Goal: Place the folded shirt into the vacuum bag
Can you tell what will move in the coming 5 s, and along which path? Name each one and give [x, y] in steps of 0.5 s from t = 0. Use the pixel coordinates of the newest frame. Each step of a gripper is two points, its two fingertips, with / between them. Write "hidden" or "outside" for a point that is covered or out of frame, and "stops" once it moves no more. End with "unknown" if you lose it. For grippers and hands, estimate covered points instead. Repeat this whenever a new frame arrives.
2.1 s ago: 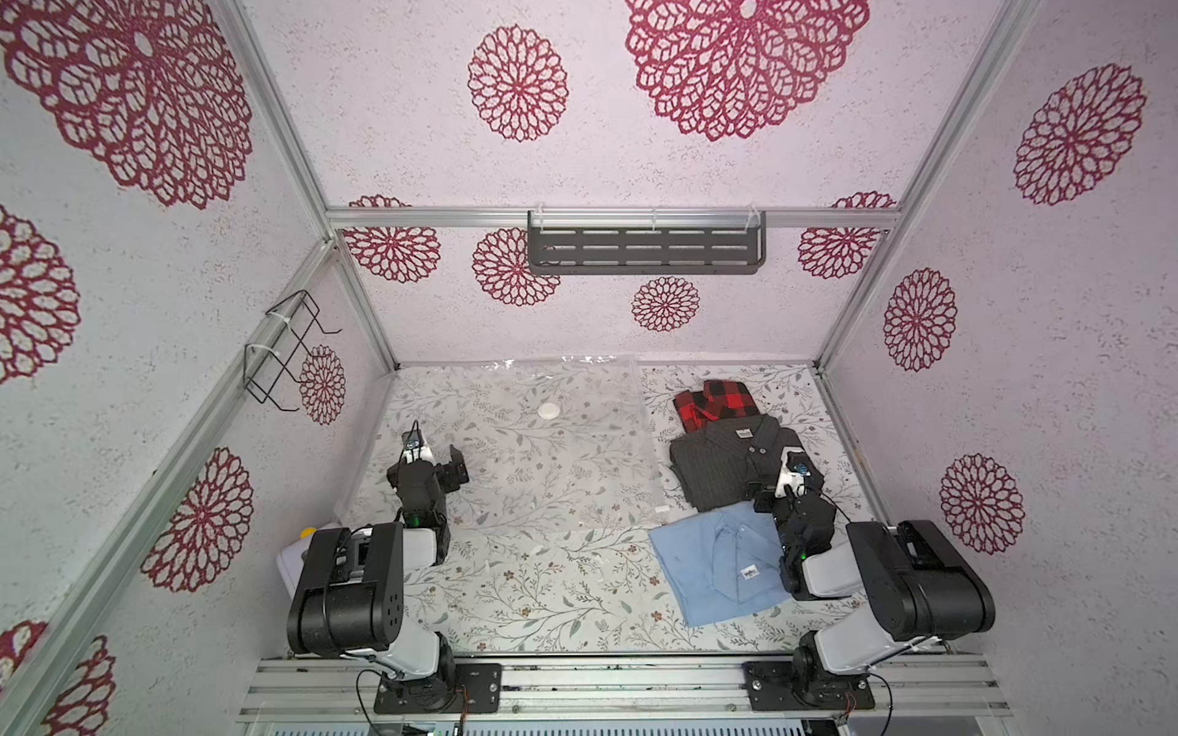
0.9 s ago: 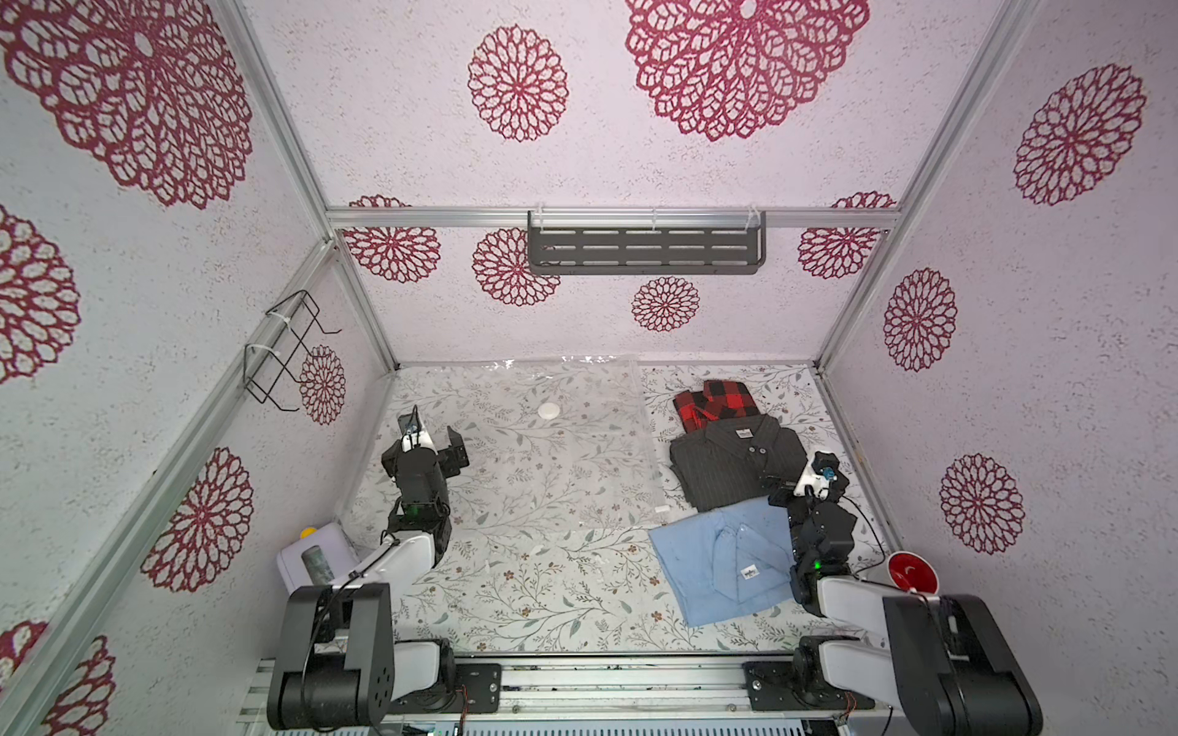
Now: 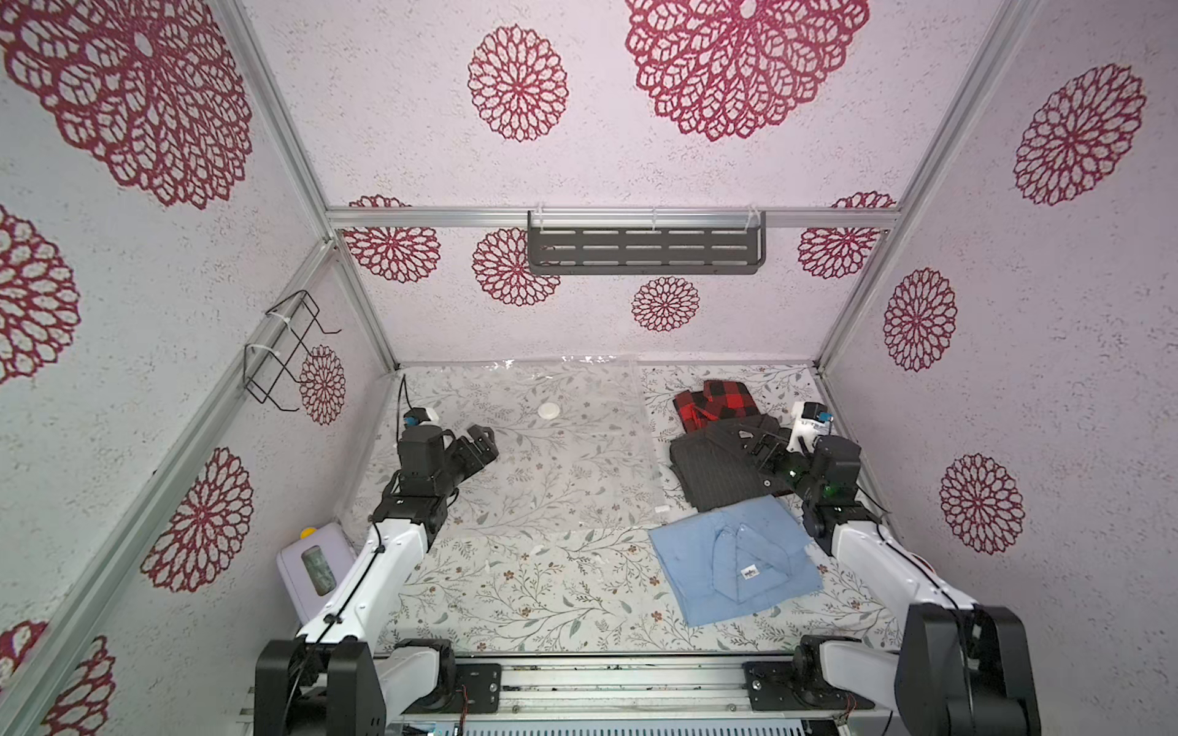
dark grey folded shirt: [740, 462] [746, 461] [766, 458] [798, 458] [805, 456] stops
red and black plaid shirt: [716, 407] [724, 405] [749, 401] [784, 403] stops
robot's left gripper: [459, 456]/[494, 433] [525, 462]/[562, 447] [548, 462]/[586, 449] [557, 472]/[598, 462] [566, 479]/[606, 468] [572, 505]/[611, 495] [527, 537]/[570, 526] [532, 489]/[577, 479] [551, 462]/[594, 454] [578, 442]/[620, 440] [604, 435]/[644, 442]
robot's right gripper: [736, 428]/[765, 438] [686, 442]/[707, 451] [716, 434]/[738, 445] [741, 434]/[767, 449] [699, 480]/[726, 491] [718, 471]/[750, 489] [702, 470]/[719, 479] [677, 480]/[683, 485] [640, 517]/[644, 519] [670, 498]/[677, 502] [696, 501]/[703, 507]

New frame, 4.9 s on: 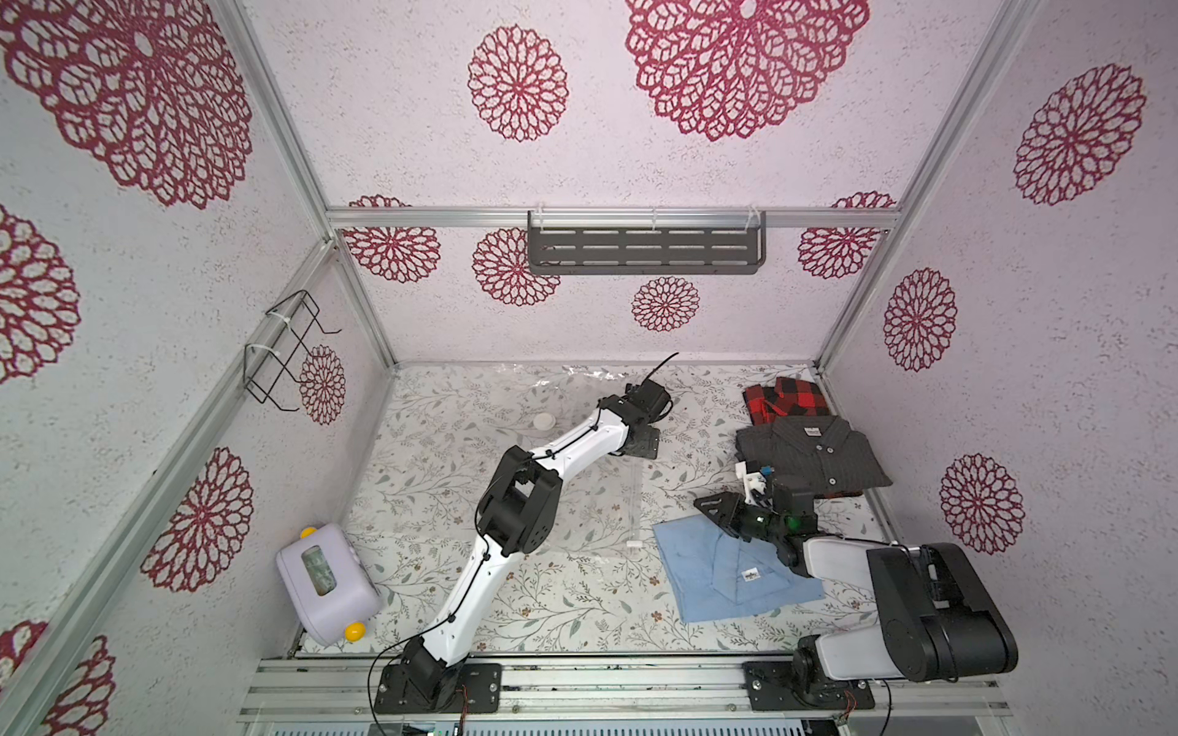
robot's left gripper: [603, 440]/[644, 446] [606, 427]/[646, 433] [609, 427]/[647, 433] [607, 428]/[640, 433] [613, 424]/[637, 428] [610, 427]/[640, 432] [610, 431]/[635, 435] [619, 417]/[632, 419] [618, 425]/[619, 426] [610, 418]/[611, 418] [606, 431]/[608, 431]
robot's right gripper: [695, 502]/[702, 508] [696, 501]/[703, 507] [698, 506]/[704, 512] [699, 505]/[705, 511] [699, 507]/[705, 513] [699, 503]/[705, 509] [697, 506]/[703, 512] [696, 506]/[701, 513] [695, 505]/[699, 511] [671, 469]/[678, 477] [632, 456]/[647, 463]

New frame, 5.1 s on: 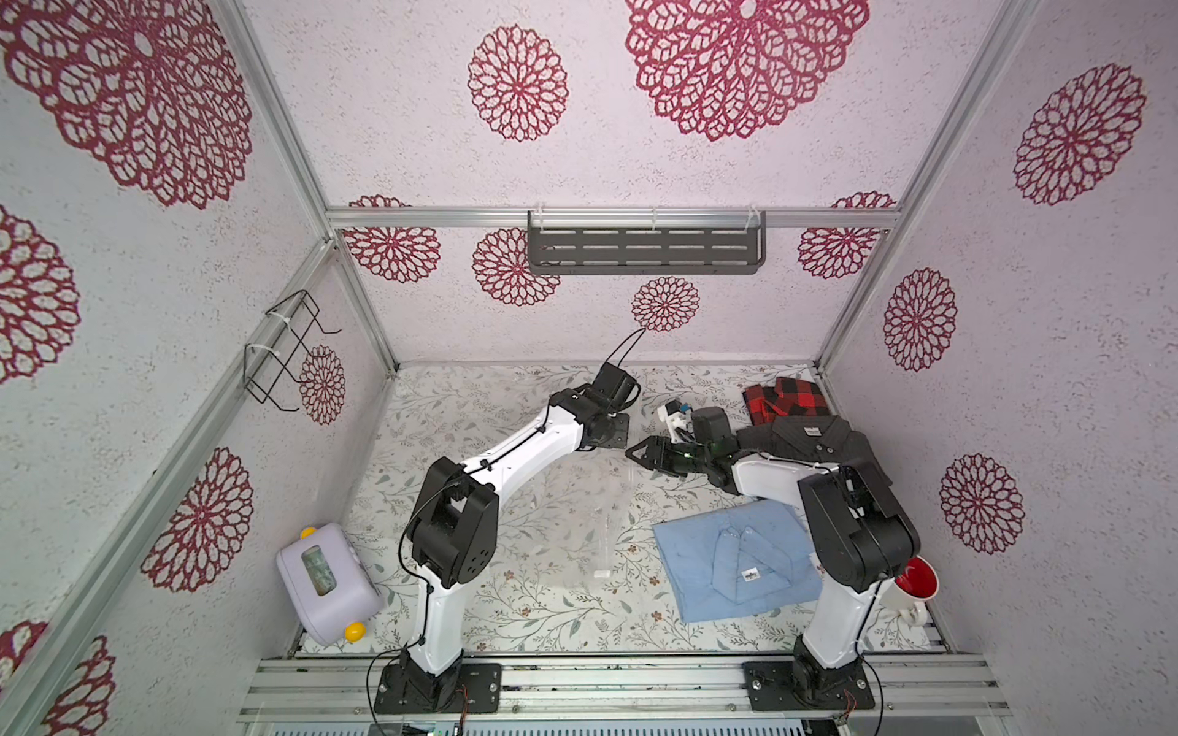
light blue folded shirt: [736, 559] [736, 559] [736, 559] [736, 559] [736, 559] [736, 559] [736, 559] [736, 559] [736, 559] [729, 561] [711, 564]
robot's left gripper: [607, 434]/[608, 434] [597, 434]/[598, 434] [578, 437]/[601, 439] [585, 450]/[612, 452] [564, 476]/[588, 478] [586, 478]/[613, 478] [601, 491]/[611, 491] [573, 464]/[574, 464] [560, 454]/[562, 454] [583, 462]/[584, 462] [578, 462]/[580, 463]
robot's right gripper: [628, 452]/[643, 457] [633, 447]/[634, 447] [619, 438]/[620, 438] [612, 432]/[613, 433] [616, 434]/[617, 434] [630, 438]/[631, 439] [635, 430]/[635, 430] [653, 444]/[654, 445] [657, 441]/[658, 442] [680, 456]/[702, 463] [692, 518]/[714, 526]

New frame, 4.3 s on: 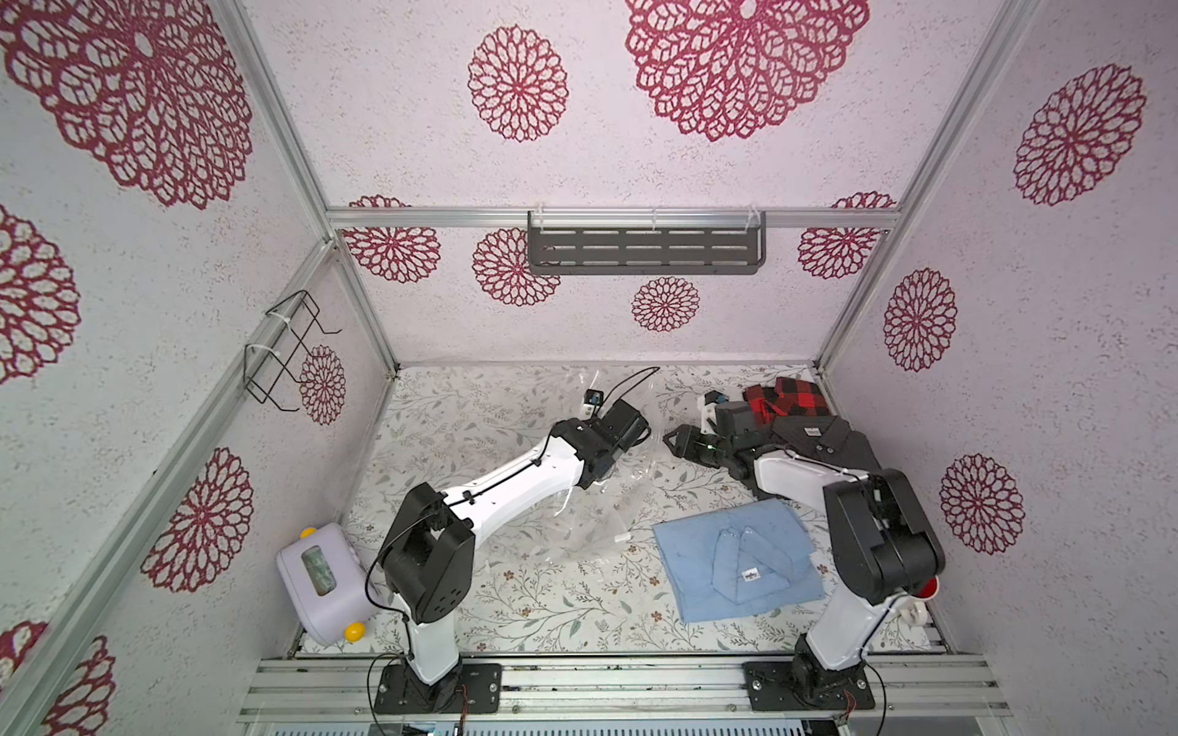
light blue folded shirt: [736, 559] [718, 563] [701, 566] [687, 566] [687, 553] stops
robot's left gripper: [575, 452]/[577, 452] [581, 463]/[582, 463] [571, 462]/[572, 463] [538, 460]/[539, 461] [553, 467]/[555, 468] [564, 473]/[565, 473] [578, 479]/[580, 479] [588, 481]/[590, 481] [592, 484]/[593, 485] [596, 493]/[598, 494] [609, 504]/[610, 504]
robot's right gripper: [666, 438]/[684, 444] [694, 499]/[716, 506] [663, 517]/[683, 522] [649, 526]/[672, 529] [696, 504]/[721, 513] [672, 478]/[697, 482] [667, 472]/[701, 474] [660, 476]/[699, 477] [662, 473]/[702, 472] [670, 475]/[689, 475] [680, 479]/[683, 479]

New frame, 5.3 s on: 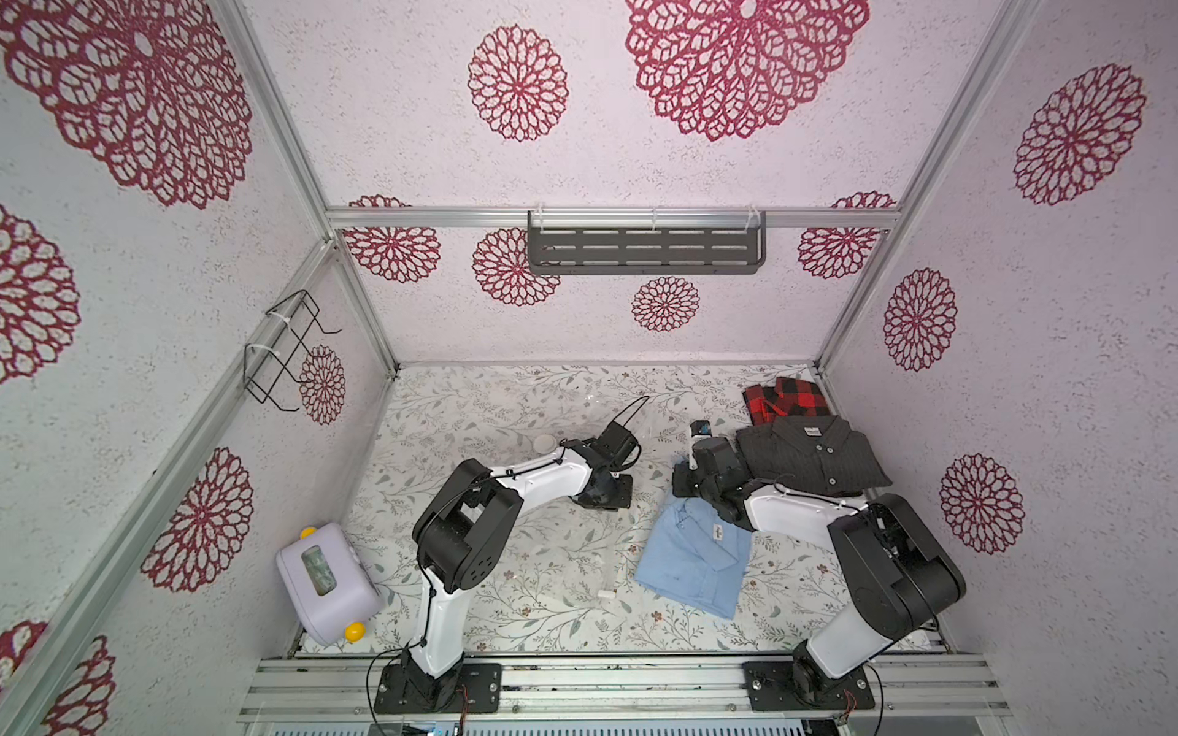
light blue folded shirt: [696, 550] [688, 539] [681, 528] [681, 526] [679, 526] [678, 526] [673, 523] [673, 523] [673, 525] [670, 526] [661, 523]
robot's right gripper: [678, 470]/[681, 470] [663, 451]/[666, 451] [655, 453]/[663, 456] [656, 439]/[684, 445] [700, 466]/[728, 478] [699, 475]/[722, 488] [695, 472]/[698, 475] [703, 464]/[726, 475] [702, 522]/[730, 535] [699, 540]/[705, 543] [684, 527]/[686, 529]

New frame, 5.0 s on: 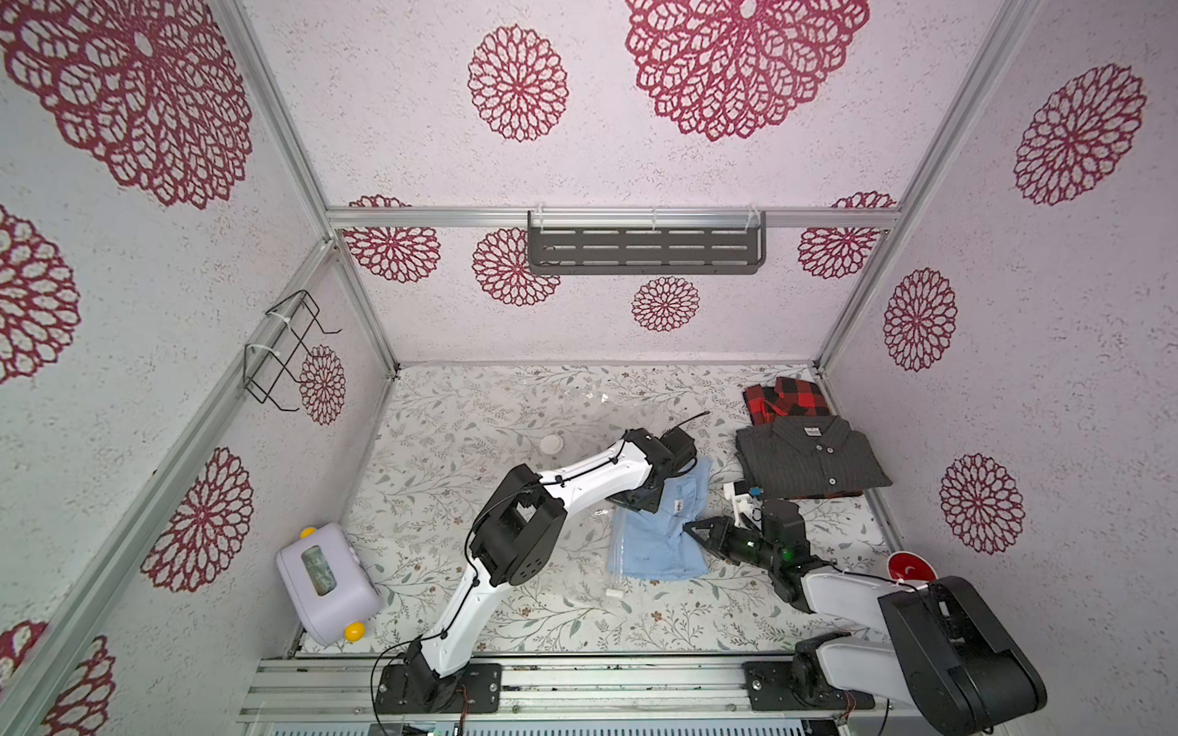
light blue folded shirt: [661, 523] [655, 525] [654, 528] [660, 530] [661, 530] [660, 527] [657, 519] [655, 513] [655, 512] [649, 513] [638, 512]
robot's left gripper: [626, 502]/[627, 502] [626, 502]/[627, 503] [628, 500]/[630, 501] [628, 504]/[630, 504] [634, 506]/[636, 506] [637, 502]/[638, 502] [639, 495]/[641, 495] [639, 496]/[641, 496] [641, 489]/[643, 490] stops
robot's right gripper: [684, 527]/[686, 529] [683, 521]/[683, 522] [666, 533]/[672, 538] [701, 512]/[727, 530] [686, 478]/[697, 487] [674, 471]/[675, 472] [679, 458]/[680, 459] [675, 461]/[684, 472] [687, 496]/[708, 510] [669, 522]/[671, 524] [654, 524]/[662, 530]

